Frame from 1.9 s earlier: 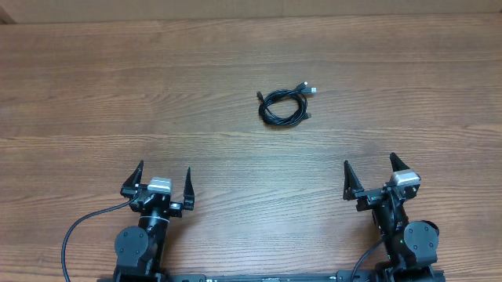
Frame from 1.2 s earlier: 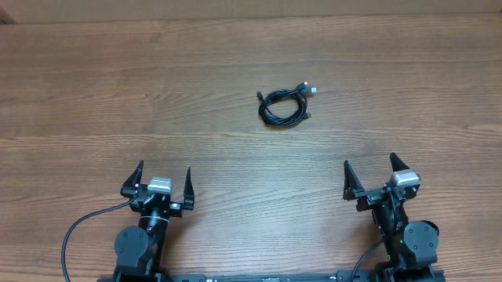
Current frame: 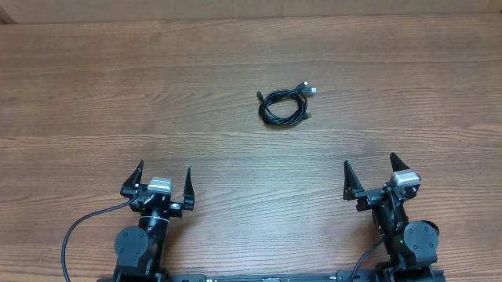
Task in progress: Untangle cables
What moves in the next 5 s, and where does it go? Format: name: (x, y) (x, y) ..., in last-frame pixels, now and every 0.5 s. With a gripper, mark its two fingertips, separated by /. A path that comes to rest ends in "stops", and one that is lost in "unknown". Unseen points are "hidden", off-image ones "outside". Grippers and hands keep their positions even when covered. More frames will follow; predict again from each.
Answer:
robot's left gripper: (144, 163)/(187, 168) (144, 163)/(187, 168) (144, 163)/(187, 168) (144, 163)/(187, 168) (144, 163)/(187, 168) (144, 163)/(187, 168) (145, 163)/(187, 168) (142, 160)/(187, 167) (161, 131)/(203, 143) (186, 142)/(220, 136) (211, 144)/(211, 144)

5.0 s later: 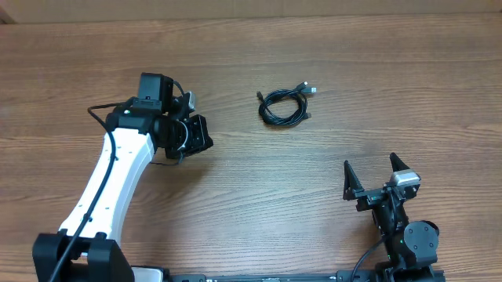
robot's left gripper: (211, 144)/(211, 144) (217, 145)/(217, 145) (217, 145)/(217, 145) (216, 143)/(216, 143) (214, 145)/(217, 144) (200, 150)/(231, 138) (201, 150)/(230, 139) (215, 144)/(215, 143) (214, 143)/(215, 142) (212, 144)/(224, 141) (213, 144)/(225, 141)
robot's right gripper: (348, 163)/(389, 156) (347, 164)/(388, 155) (348, 162)/(391, 147) (357, 152)/(404, 135) (343, 109)/(385, 100) (312, 119)/(344, 114) (311, 120)/(311, 120) (297, 119)/(319, 118) (306, 110)/(322, 116) (306, 105)/(321, 114) (297, 102)/(308, 108)

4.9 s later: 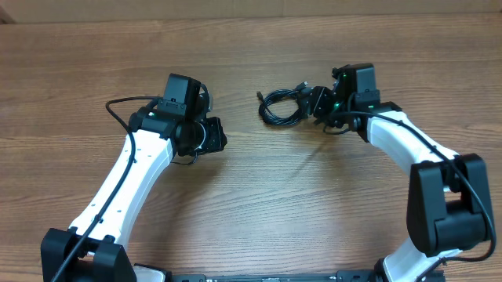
coiled black cable bundle: (284, 107) (284, 107) (284, 107) (284, 106) (277, 111) (256, 130) (239, 146) (237, 147) (237, 146) (241, 146) (240, 149)
robot's left gripper: (213, 144)/(225, 141) (214, 144)/(225, 141) (214, 144)/(225, 141) (214, 144)/(225, 141) (212, 143)/(222, 141) (206, 143)/(216, 140) (210, 160)/(218, 157) (210, 162)/(220, 159) (210, 168)/(222, 163) (216, 157)/(221, 156) (214, 154)/(226, 150)
robot's right gripper: (299, 101)/(310, 108) (296, 102)/(309, 109) (304, 100)/(312, 105) (304, 106)/(307, 108) (296, 115)/(296, 115) (271, 135)/(271, 135) (253, 147)/(257, 149) (256, 145)/(266, 150) (258, 147)/(263, 149) (260, 154)/(261, 154) (260, 160)/(260, 160)

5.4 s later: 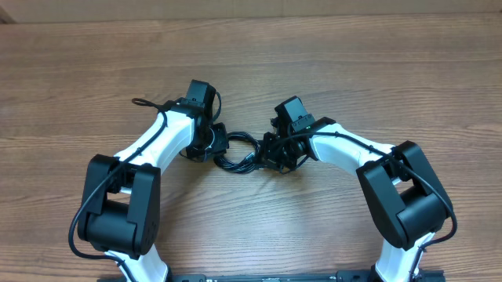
robot's left gripper: (215, 153)/(223, 151) (215, 155)/(221, 153) (218, 156)/(218, 155) (230, 154)/(230, 154) (232, 155)/(243, 155) (221, 155)/(238, 153) (214, 162)/(236, 158) (217, 134)/(218, 134) (204, 136)/(214, 135) (205, 133)/(217, 131) (213, 130)/(220, 129)

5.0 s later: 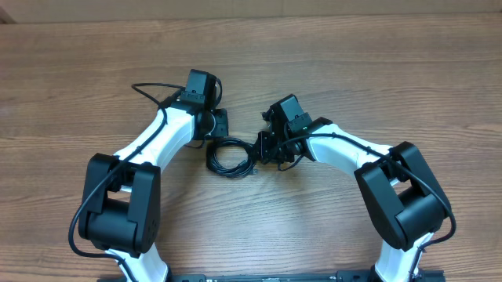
robot's left gripper: (213, 130)/(220, 129) (211, 129)/(218, 128) (212, 129)/(219, 128) (214, 133)/(218, 133) (215, 133)/(217, 133) (215, 134)/(216, 134) (222, 142)/(222, 141) (230, 156)/(230, 156) (227, 161)/(242, 163) (234, 151)/(240, 152) (236, 159)/(237, 159)
robot's right gripper: (252, 155)/(256, 156) (252, 155)/(256, 156) (252, 155)/(256, 156) (252, 155)/(256, 156) (252, 155)/(256, 156) (252, 155)/(257, 156) (253, 154)/(253, 154) (250, 147)/(250, 147) stops

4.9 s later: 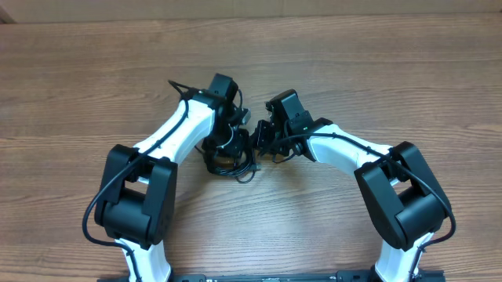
coiled black cable bundle: (230, 158) (230, 158) (229, 159) (229, 159) (229, 158) (229, 161) (227, 162) (222, 163) stops
robot's left gripper: (237, 156)/(238, 156) (227, 164)/(241, 166) (231, 146)/(240, 147) (233, 151)/(233, 151) (230, 160)/(230, 160) (234, 154)/(239, 154) (212, 167)/(222, 167) (204, 167)/(216, 166) (210, 166)/(225, 163) (189, 174)/(210, 170) (188, 180)/(203, 177)
robot's right gripper: (250, 143)/(251, 143) (250, 143)/(251, 144) (250, 143)/(251, 144) (250, 143)/(251, 144) (250, 144)/(251, 144) (249, 145)/(251, 146) (248, 145)/(253, 147) (249, 147)/(254, 149) (250, 156)/(256, 157) stops

